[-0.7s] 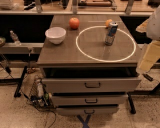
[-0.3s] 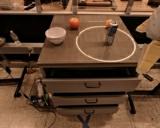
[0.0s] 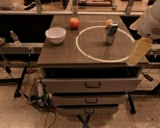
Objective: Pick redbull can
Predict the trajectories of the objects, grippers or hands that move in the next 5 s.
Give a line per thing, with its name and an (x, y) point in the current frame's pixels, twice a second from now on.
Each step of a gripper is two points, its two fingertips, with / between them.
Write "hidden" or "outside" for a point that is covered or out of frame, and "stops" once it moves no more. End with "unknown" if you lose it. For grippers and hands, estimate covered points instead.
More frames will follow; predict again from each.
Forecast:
blue and silver Red Bull can: (111, 33) (111, 33) (109, 32) (105, 31) (97, 31) stops
robot gripper: (130, 64)/(130, 27) (113, 55)/(118, 24) (106, 48)/(115, 20) (102, 44)/(115, 17) (98, 43)/(112, 18) (89, 40)/(103, 19) (87, 38)/(101, 19) (90, 36)/(104, 20) (91, 36)/(104, 22) (91, 38)/(103, 25) (93, 36)/(100, 27)

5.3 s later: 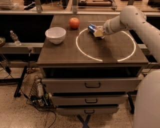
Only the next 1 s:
blue and silver Red Bull can: (96, 31) (95, 28) (94, 20)
robot gripper: (95, 35)/(98, 27) (94, 32)/(98, 24) (93, 24)/(97, 16)

